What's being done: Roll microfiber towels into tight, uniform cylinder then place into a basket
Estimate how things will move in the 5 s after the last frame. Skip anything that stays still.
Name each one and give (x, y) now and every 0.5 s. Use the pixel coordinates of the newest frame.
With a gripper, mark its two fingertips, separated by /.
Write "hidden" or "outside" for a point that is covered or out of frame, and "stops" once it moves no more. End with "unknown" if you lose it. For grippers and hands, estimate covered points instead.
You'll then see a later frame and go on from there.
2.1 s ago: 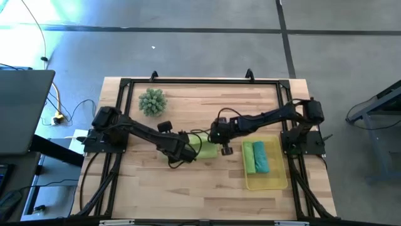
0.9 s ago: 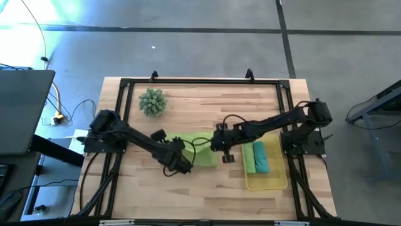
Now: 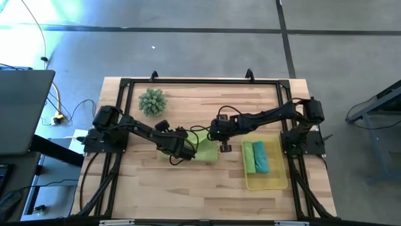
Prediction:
light green microfiber towel: (189, 146) (189, 146) (189, 146) (188, 146) (188, 145) (189, 145) (188, 147) (188, 148) (189, 149) (193, 152) (196, 153)
robot's left gripper: (172, 134)/(172, 134) (172, 134)/(172, 134) (168, 135)/(168, 135) (168, 135)/(169, 136) (164, 141)/(167, 146) (167, 149)/(169, 153) (163, 158)/(165, 162) (167, 143)/(168, 147) (164, 149)/(166, 152) (182, 169)/(183, 173) (178, 162)/(179, 166)
robot's right gripper: (216, 136)/(216, 136) (217, 134)/(217, 129) (214, 141)/(213, 136) (214, 143)/(213, 138) (214, 141)/(214, 136) (214, 139)/(214, 135) (213, 139)/(212, 135) (209, 152)/(210, 147) (211, 150)/(212, 146) (210, 131)/(209, 127) (206, 147)/(207, 142)

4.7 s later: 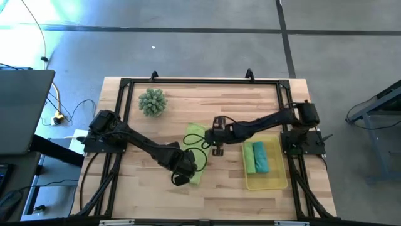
robot's left gripper: (181, 164)/(183, 167) (176, 164)/(177, 167) (189, 175)/(190, 179) (185, 172)/(185, 176) (184, 171)/(180, 178) (187, 171)/(183, 177) (188, 171)/(185, 177) (186, 175)/(186, 176) (188, 179)/(188, 179) (186, 167)/(186, 168) (186, 165)/(186, 165)
robot's right gripper: (210, 138)/(210, 133) (206, 147)/(208, 143) (208, 139)/(208, 134) (215, 157)/(214, 152) (219, 177)/(216, 171) (215, 180)/(211, 174) (212, 179)/(209, 173) (211, 176)/(211, 176) (210, 175)/(210, 174) (209, 163)/(209, 163) (211, 170)/(211, 170)

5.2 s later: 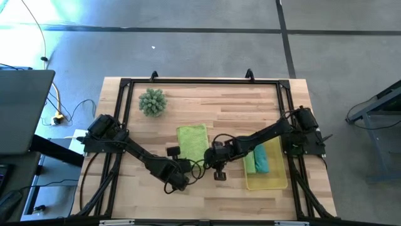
light green microfiber towel: (194, 148) (194, 148) (194, 148) (194, 148) (194, 148) (194, 148) (194, 148) (194, 149) (192, 151) (194, 156) (193, 155)
robot's left gripper: (184, 165)/(184, 165) (184, 162)/(184, 162) (185, 160)/(185, 160) (185, 158)/(185, 159) (185, 165)/(186, 172) (187, 164)/(186, 171) (186, 167)/(186, 167) (186, 168)/(186, 169) (185, 172)/(186, 172) (186, 177)/(186, 177) (185, 172)/(185, 172)
robot's right gripper: (209, 166)/(209, 166) (209, 161)/(209, 157) (209, 166)/(208, 161) (209, 166)/(209, 161) (210, 167)/(209, 162) (210, 167)/(210, 162) (211, 170)/(209, 165) (211, 170)/(209, 164) (212, 167)/(211, 164) (213, 175)/(213, 174) (210, 171)/(210, 171)

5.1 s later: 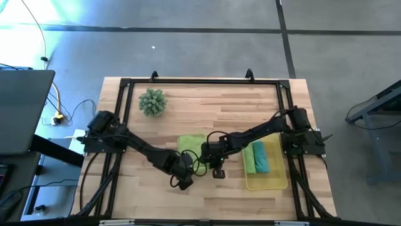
robot's left gripper: (185, 172)/(185, 172) (184, 170)/(184, 170) (184, 170)/(184, 171) (184, 171)/(184, 171) (182, 172)/(183, 175) (186, 172)/(186, 178) (186, 165)/(187, 173) (185, 165)/(186, 169) (186, 181)/(186, 181) stops
robot's right gripper: (210, 169)/(210, 169) (213, 173)/(212, 169) (210, 172)/(207, 167) (208, 168)/(207, 165) (209, 171)/(209, 171) (209, 167)/(209, 167) (210, 168)/(210, 168) (210, 168)/(210, 168) (212, 173)/(212, 173) (218, 173)/(216, 169) (212, 179)/(209, 175)

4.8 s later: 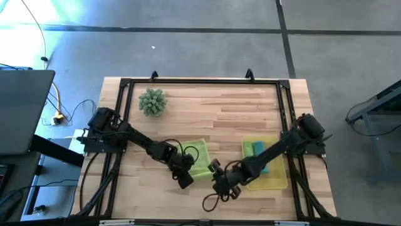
robot's left gripper: (187, 180)/(187, 180) (187, 180)/(187, 180) (187, 178)/(188, 181) (189, 177)/(188, 183) (189, 173)/(188, 181) (187, 173)/(187, 178) (188, 178)/(188, 179) (187, 179)/(187, 179) (187, 178)/(187, 179) (186, 179)/(186, 181) (181, 174)/(181, 180)
robot's right gripper: (215, 184)/(212, 180) (211, 175)/(209, 171) (212, 174)/(210, 170) (211, 174)/(210, 170) (210, 175)/(209, 170) (211, 174)/(209, 170) (213, 172)/(210, 168) (208, 172)/(206, 167) (209, 168)/(206, 161) (209, 172)/(209, 172) (210, 172)/(210, 172)

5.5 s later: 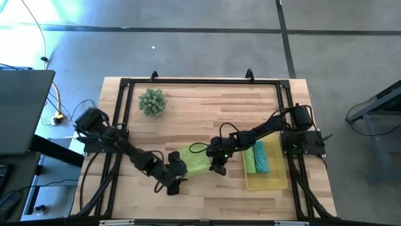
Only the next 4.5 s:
robot's left gripper: (187, 172)/(187, 179) (187, 173)/(187, 181) (187, 173)/(187, 181) (187, 173)/(187, 181) (187, 174)/(187, 182) (190, 176)/(189, 184) (184, 172)/(184, 180) (187, 168)/(188, 176) (185, 163)/(187, 170) (180, 166)/(181, 167)
robot's right gripper: (209, 169)/(209, 169) (210, 168)/(209, 165) (216, 171)/(212, 165) (211, 173)/(208, 168) (208, 166)/(205, 161) (208, 163)/(207, 162) (209, 163)/(209, 163) (207, 161)/(207, 161) (206, 163)/(206, 163) (211, 166)/(208, 162)

